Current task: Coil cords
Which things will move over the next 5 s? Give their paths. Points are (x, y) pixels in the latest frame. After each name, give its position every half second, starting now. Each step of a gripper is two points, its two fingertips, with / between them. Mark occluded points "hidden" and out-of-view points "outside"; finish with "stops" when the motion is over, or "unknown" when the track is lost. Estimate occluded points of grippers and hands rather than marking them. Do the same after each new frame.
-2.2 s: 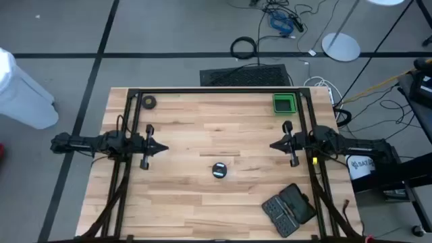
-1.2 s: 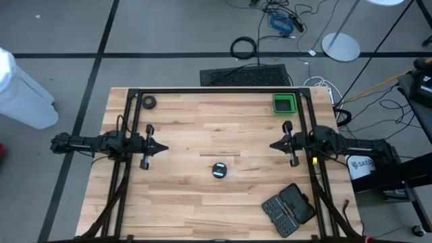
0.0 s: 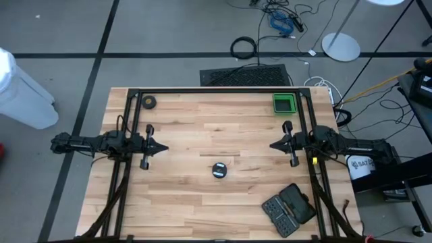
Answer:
robot's left gripper: (169, 149)/(169, 149) (169, 149)/(169, 149) (169, 146)/(169, 147) (169, 146)/(169, 146) (169, 146)/(169, 146) (161, 141)/(161, 142) (164, 147)/(164, 147) (189, 169)/(189, 169) (202, 193)/(202, 193) (208, 181)/(208, 181) (208, 174)/(208, 174)
robot's right gripper: (269, 146)/(269, 146) (269, 146)/(269, 146) (269, 146)/(269, 146) (269, 146)/(269, 146) (269, 146)/(269, 146) (269, 146)/(269, 146) (269, 146)/(269, 146) (269, 146)/(269, 146) (272, 143)/(272, 143) (282, 135)/(282, 135) (269, 143)/(269, 143)

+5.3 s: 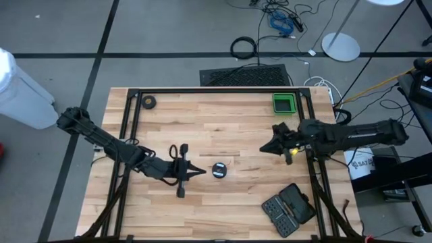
black spool of red wire: (219, 170) (219, 170) (219, 170) (219, 170) (219, 170) (219, 170) (220, 168) (222, 167) (223, 166) stops
robot's left gripper: (206, 171)/(206, 171) (205, 165)/(205, 167) (204, 167)/(204, 170) (213, 174)/(212, 180) (216, 170)/(215, 177) (216, 167)/(214, 174) (215, 165)/(213, 171) (215, 164)/(214, 168) (217, 164)/(216, 169) (218, 165)/(217, 169) (221, 163)/(218, 166)
robot's right gripper: (259, 151)/(259, 151) (255, 165)/(255, 165) (255, 157)/(255, 157) stops

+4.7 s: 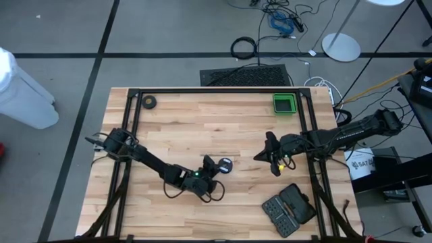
black spool of red wire: (225, 165) (226, 164) (228, 163) (228, 162) (228, 163) (228, 165) (227, 165) (226, 168) (224, 172) (223, 174) (221, 175)
robot's left gripper: (218, 165)/(217, 169) (220, 161)/(218, 165) (220, 163)/(219, 164) (221, 161)/(221, 161) (222, 161)/(222, 161) (222, 163)/(222, 163) (219, 162)/(219, 162) (216, 165)/(216, 165) (217, 168)/(217, 168) (215, 169)/(215, 169) (213, 171)/(213, 171)
robot's right gripper: (254, 159)/(254, 159) (254, 159)/(254, 159) (254, 159)/(254, 159) (254, 159)/(254, 159) (253, 158)/(253, 158) (251, 159)/(251, 159) (248, 169)/(248, 168) (234, 176)/(233, 170) (232, 173)/(232, 167) (240, 175)/(239, 168) (239, 172)/(239, 167)

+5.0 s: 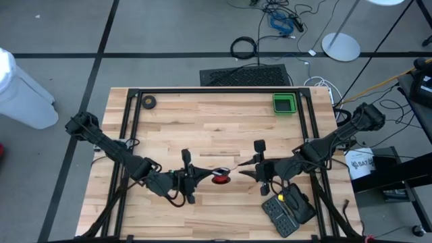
robot's right gripper: (239, 172)/(239, 167) (239, 173)/(239, 168) (236, 171)/(236, 166) (238, 172)/(238, 167) (236, 170)/(236, 166) (234, 170)/(234, 166) (233, 168)/(233, 168) (233, 170)/(233, 169) (236, 176)/(236, 170) (235, 179)/(234, 174) (235, 179)/(235, 178)

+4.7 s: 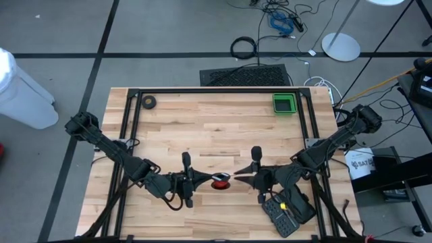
black spool of red wire: (221, 182) (221, 182) (223, 187) (220, 184) (209, 189) (201, 191) stops
robot's left gripper: (213, 176)/(213, 176) (213, 176)/(213, 176) (214, 181)/(214, 181) (215, 187)/(215, 187) (214, 185)/(214, 185) (204, 188)/(204, 189) (197, 200)/(196, 202) (201, 197)/(199, 204) (198, 195)/(196, 201) (197, 191)/(195, 197) (196, 191)/(194, 196)
robot's right gripper: (235, 178)/(234, 175) (235, 179)/(235, 179) (229, 177)/(229, 177) (218, 178)/(218, 178) (219, 178)/(219, 178) stops

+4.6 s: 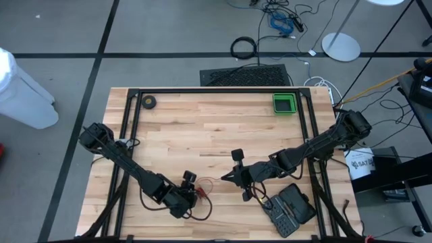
black spool of red wire: (200, 193) (202, 193) (204, 192) (205, 192) (206, 193) (208, 196) (209, 197) (202, 190) (182, 192) (159, 200) (152, 203)
robot's left gripper: (197, 191)/(195, 197) (196, 191)/(194, 195) (197, 194)/(197, 196) (201, 194)/(200, 197) (203, 196)/(203, 198) (203, 197)/(203, 198) (202, 202)/(202, 202) (199, 190)/(199, 190) (172, 200)/(172, 200) (151, 207)/(151, 207) (145, 211)/(145, 211)
robot's right gripper: (222, 178)/(222, 178) (222, 178)/(222, 178) (222, 178)/(222, 178) (222, 178)/(222, 178) (222, 178)/(222, 178) (222, 178)/(222, 178) (228, 172)/(228, 172) (228, 177)/(228, 177) (248, 184)/(248, 184) (263, 192)/(263, 192) (274, 196)/(274, 196)

